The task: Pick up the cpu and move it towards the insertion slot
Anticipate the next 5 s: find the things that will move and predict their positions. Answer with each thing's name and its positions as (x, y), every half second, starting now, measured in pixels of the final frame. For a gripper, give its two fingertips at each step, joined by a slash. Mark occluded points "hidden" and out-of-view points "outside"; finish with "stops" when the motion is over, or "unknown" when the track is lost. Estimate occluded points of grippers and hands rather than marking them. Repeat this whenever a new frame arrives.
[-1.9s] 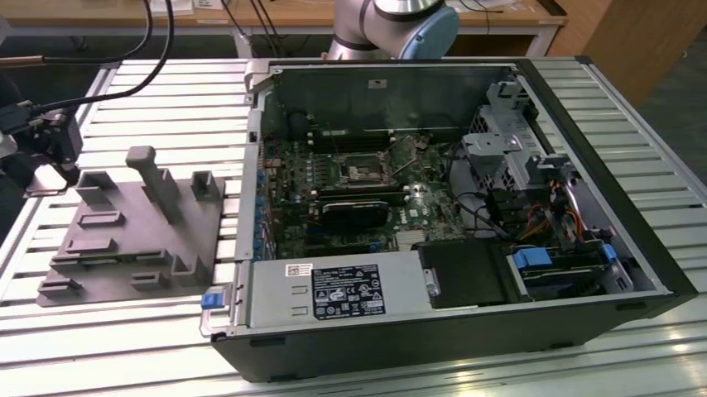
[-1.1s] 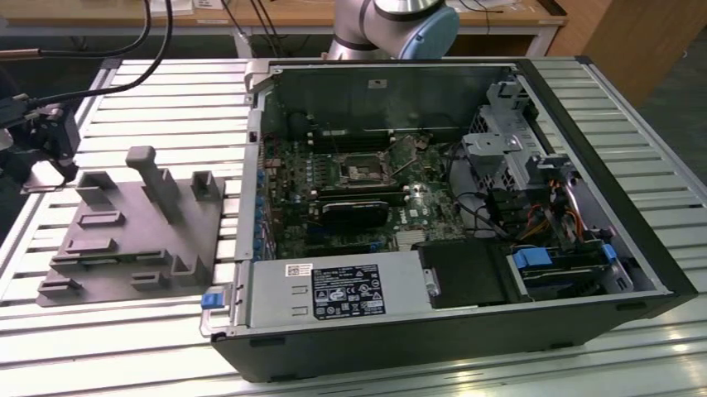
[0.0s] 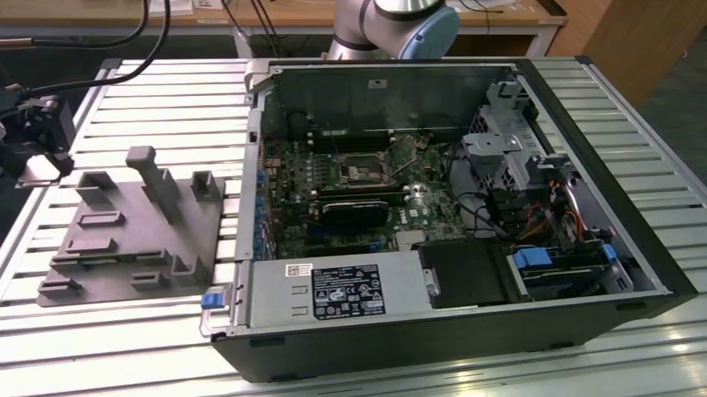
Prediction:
silver square CPU: (40, 171) (38, 169) (36, 167) (33, 164) (31, 162) (29, 160) (27, 158) (26, 157) (25, 155) stops
gripper: (67, 170)/(26, 172) (65, 168)/(24, 170) (63, 166)/(22, 168) (62, 164)/(20, 166) (60, 161)/(19, 164) (59, 159)/(17, 162) (57, 157)/(15, 159) (55, 155)/(12, 157) stops

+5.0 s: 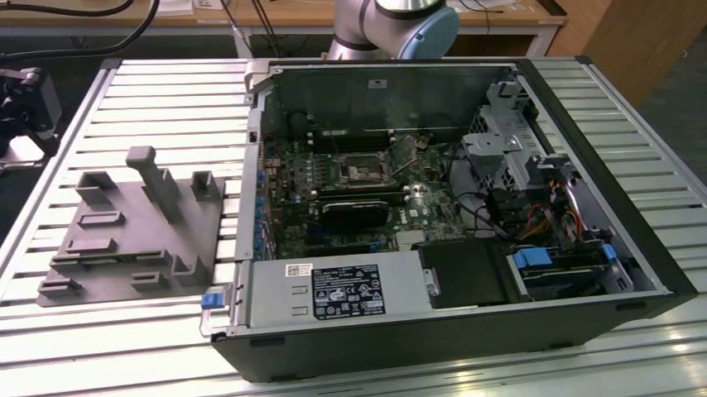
silver square CPU: (22, 152) (21, 150) (20, 149) (19, 147) (17, 144) (14, 141) (11, 136) (7, 129) (3, 122) (1, 116) (0, 111)
gripper: (52, 151)/(9, 153) (51, 150)/(8, 152) (50, 148)/(7, 150) (49, 146)/(5, 148) (47, 143)/(3, 145) (45, 140)/(1, 143) (42, 136)/outside (38, 130)/outside (34, 123)/outside (28, 116)/outside (23, 111)/outside

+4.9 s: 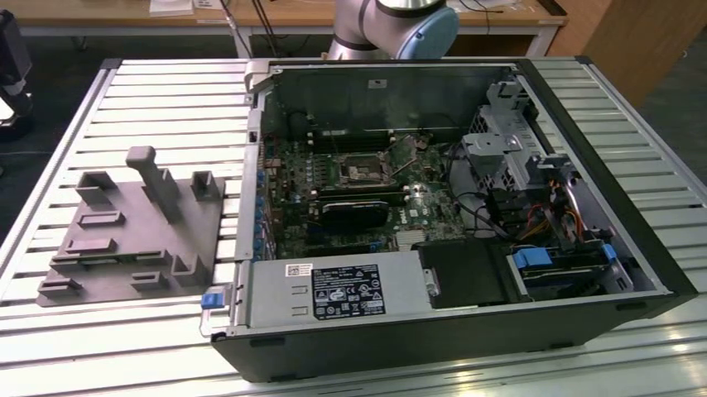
silver square CPU: (0, 111) (0, 108) (0, 107) (0, 106) (0, 106) (0, 105) (1, 105) (5, 105) (12, 105) (20, 105) (28, 104)
gripper: (24, 111)/outside (21, 108)/outside (21, 106)/outside (23, 106)/outside (26, 105)/outside (29, 105)/outside (32, 105)/outside (36, 105)/outside (41, 105)/outside (51, 104)/(3, 106) (59, 104)/(11, 106)

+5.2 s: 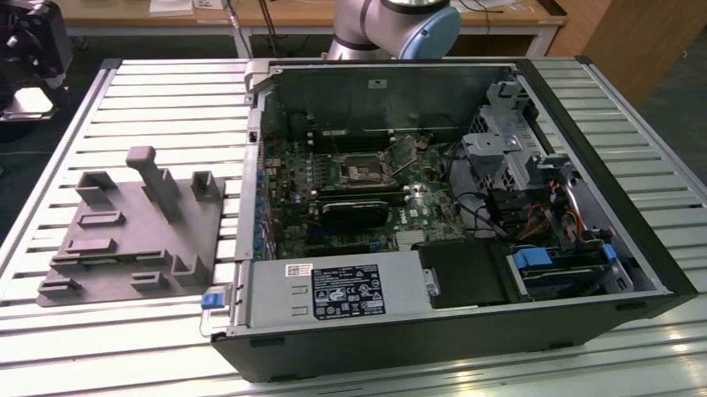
silver square CPU: (30, 104) (35, 104) (42, 104) (49, 103) (57, 103) (65, 103) (73, 103) (84, 102) (94, 101) (104, 101) (113, 101)
gripper: (61, 104)/(14, 105) (65, 104)/(17, 105) (72, 104)/(25, 105) (80, 104)/(33, 105) (87, 103)/(40, 105) (94, 103)/(48, 105) (102, 103)/(56, 104) (112, 103)/(66, 104) (123, 102)/(78, 104) (133, 102)/(88, 103) (144, 102)/(99, 103)

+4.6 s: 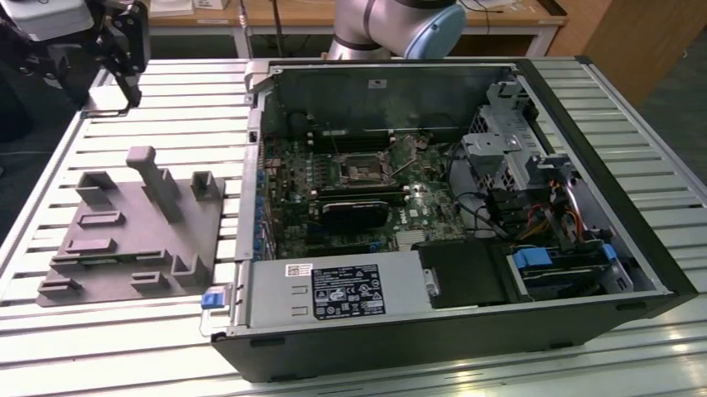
silver square CPU: (106, 101) (115, 101) (124, 100) (133, 100) (141, 100) (148, 99) (156, 99) (164, 98) (175, 98) (189, 97) (201, 96)
gripper: (135, 102)/(90, 103) (146, 101)/(101, 103) (153, 101)/(109, 102) (161, 101)/(116, 102) (169, 100)/(125, 102) (176, 100)/(132, 101) (184, 100)/(140, 101) (191, 99)/(147, 101) (201, 99)/(158, 100) (216, 98)/(173, 99) (227, 97)/(185, 98)

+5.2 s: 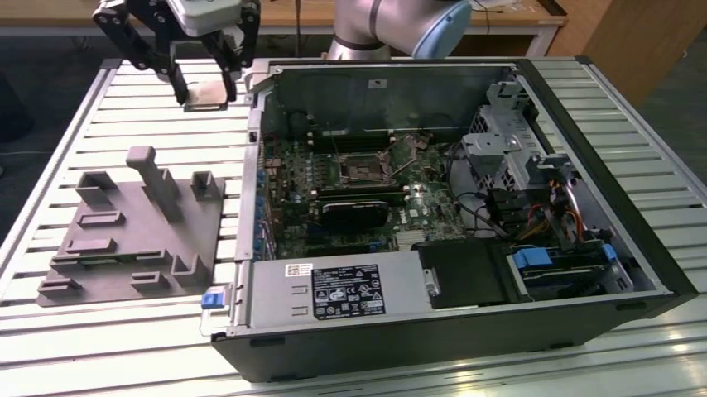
silver square CPU: (205, 96) (215, 95) (225, 94) (235, 93) (247, 91) (260, 90) (273, 89) (286, 87) (298, 86) (307, 85) (316, 84)
gripper: (231, 97)/(189, 98) (240, 96)/(198, 97) (249, 95)/(207, 96) (259, 94)/(218, 95) (270, 93)/(229, 94) (281, 93)/(240, 94) (292, 91)/(252, 92) (308, 90)/(268, 91) (320, 89)/(281, 89) (328, 87)/(289, 88) (336, 87)/(297, 87)

